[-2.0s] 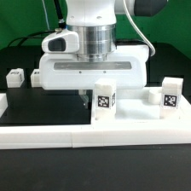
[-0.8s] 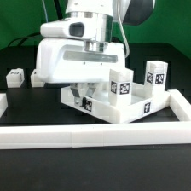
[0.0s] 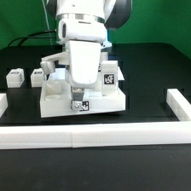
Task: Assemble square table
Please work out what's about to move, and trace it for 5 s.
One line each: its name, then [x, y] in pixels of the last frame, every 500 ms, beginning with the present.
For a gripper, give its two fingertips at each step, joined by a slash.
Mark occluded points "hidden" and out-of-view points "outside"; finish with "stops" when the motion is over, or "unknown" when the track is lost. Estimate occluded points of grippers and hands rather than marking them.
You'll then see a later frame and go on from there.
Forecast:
white square tabletop: [84, 95] [92, 98] [97, 101] [98, 104] [102, 106] [111, 109] [118, 110] [124, 110] [128, 110] stops
white table leg: [109, 79] hidden hidden hidden [140, 80] [138, 82] [140, 82] [144, 82] [147, 81] stops
white table leg: [101, 70] hidden hidden hidden [86, 77] [85, 81] [87, 83] [91, 83] [94, 83] stops
gripper: [76, 109]/[75, 109] [113, 110]/[110, 109] [114, 110]/[111, 110] [143, 110]/[139, 110] [143, 111]/[140, 111] [158, 116]/[155, 116] [171, 115]/[168, 115] [172, 116]/[168, 116] [171, 119]/[145, 118] [172, 120]/[137, 119] [176, 84]/[138, 80]

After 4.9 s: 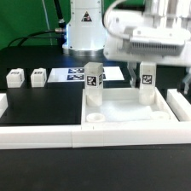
gripper: [178, 95]/[141, 91] [148, 55]/[107, 50] [146, 56]/[110, 52] [90, 52]/[74, 48] [55, 58]/[55, 53] [45, 61]/[57, 56] [24, 68]/[49, 63] [25, 68]/[52, 64] [25, 69]/[52, 66] [27, 69]/[53, 67] [22, 71]/[48, 68]

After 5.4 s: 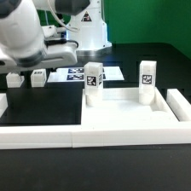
white table leg: [39, 77] [39, 77] [39, 77] [41, 77] [43, 74] [41, 59] [39, 38] [34, 21] [65, 29] [81, 37] [90, 46]
gripper: [25, 75]/[51, 71] [28, 78]/[53, 74] [29, 81]/[53, 76] [37, 80]/[48, 77] [38, 80]/[48, 77] [33, 48]/[44, 44] [32, 46]/[44, 41] [26, 26]/[40, 21] [59, 33]/[75, 30] [71, 31]/[89, 30] [98, 47]/[116, 47]

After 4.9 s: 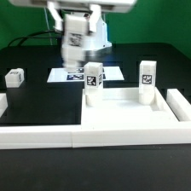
white table leg: [74, 42] [152, 59] [147, 68] [160, 84] [163, 90] [161, 93] [159, 95] stops
gripper: [74, 38]/[91, 38] [141, 52]/[160, 50] [138, 58]/[156, 57] [153, 77]/[170, 75] [156, 84]/[172, 81] [153, 91]/[170, 89] [148, 92]/[175, 89] [143, 93]/[179, 88] [141, 85]/[179, 79] [141, 89]/[179, 82] [144, 95]/[178, 88]

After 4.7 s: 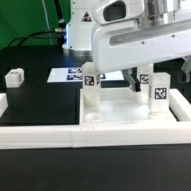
white square tabletop: [126, 110] [126, 110] [126, 109] [126, 109] [126, 109] [126, 109] [129, 109] [132, 109] [133, 110] stops
white table leg: [145, 81] [145, 81] [144, 81] [144, 81] [144, 81] [144, 81] [147, 81] [150, 81] [152, 81] stops
white table leg: [92, 83] [92, 83] [91, 83] [91, 83] [91, 83] [91, 83] [94, 83] [97, 83] [99, 83] stops
white table leg: [159, 95] [159, 95] [160, 95] [161, 95] [161, 95] [161, 95] [163, 96] [166, 97] [168, 97] stops
gripper: [140, 91]/[179, 83] [148, 94]/[174, 89] [161, 92]/[162, 92] [155, 87]/[160, 87] [146, 85]/[184, 83] [144, 88]/[183, 86] [156, 87]/[172, 88] [158, 88]/[168, 92] [163, 87]/[169, 98] [157, 85]/[187, 91] [146, 94]/[186, 92]

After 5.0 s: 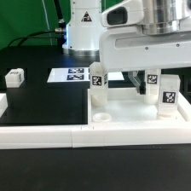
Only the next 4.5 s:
white square tabletop: [134, 110] [134, 110] [136, 109] [138, 109] stops
white table leg: [152, 81] [152, 81] [155, 81] [157, 81] stops
white table leg: [99, 83] [99, 83] [101, 83] [103, 82] stops
white table leg: [169, 97] [167, 97] [170, 97] [173, 98] [174, 98] [175, 98] [175, 98] [175, 98] [175, 98] [174, 99]
gripper: [146, 94]/[186, 92] [158, 93]/[175, 93] [165, 93]/[176, 96] [160, 91]/[181, 98] [159, 91]/[183, 98] [161, 90]/outside [161, 93]/outside [168, 93]/[186, 92] [170, 91]/[184, 94] [173, 92]/[183, 96]

